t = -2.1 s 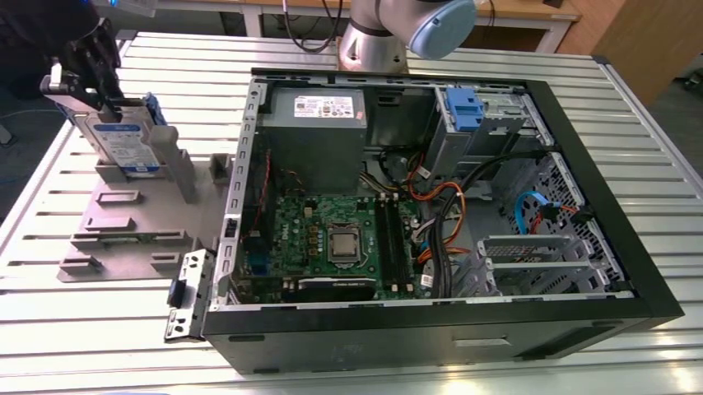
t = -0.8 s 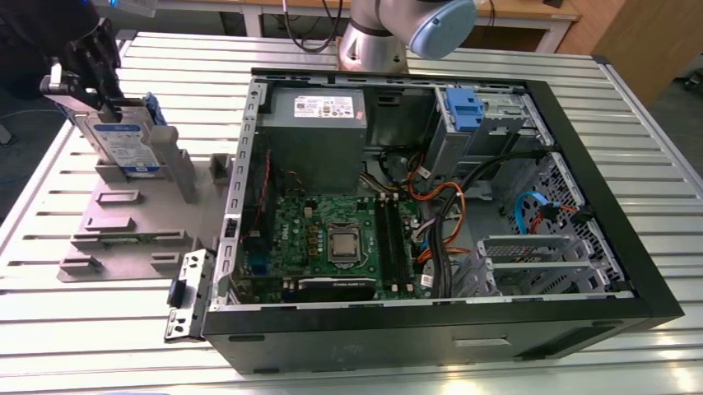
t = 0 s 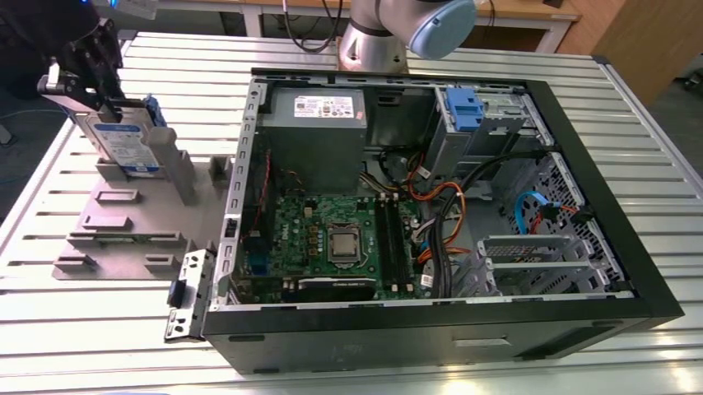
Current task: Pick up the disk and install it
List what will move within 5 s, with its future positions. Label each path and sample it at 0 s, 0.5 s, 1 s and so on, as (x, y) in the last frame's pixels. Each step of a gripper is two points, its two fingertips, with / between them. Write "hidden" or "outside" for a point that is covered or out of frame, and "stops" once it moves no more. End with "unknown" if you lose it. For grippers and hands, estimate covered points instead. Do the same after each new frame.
hard disk in blue caddy: (124, 135) (124, 135) (124, 135) (124, 135) (124, 135) (124, 134) (122, 132) (119, 125) (113, 116) (110, 110) (107, 104)
gripper: (125, 124)/(119, 137) (125, 124)/(119, 137) (124, 124)/(119, 137) (124, 124)/(119, 137) (124, 124)/(119, 137) (124, 124)/(119, 137) (123, 121)/(117, 134) (117, 111)/(111, 125) (110, 99)/(104, 113) (104, 89)/(98, 103) (104, 89)/(98, 102)

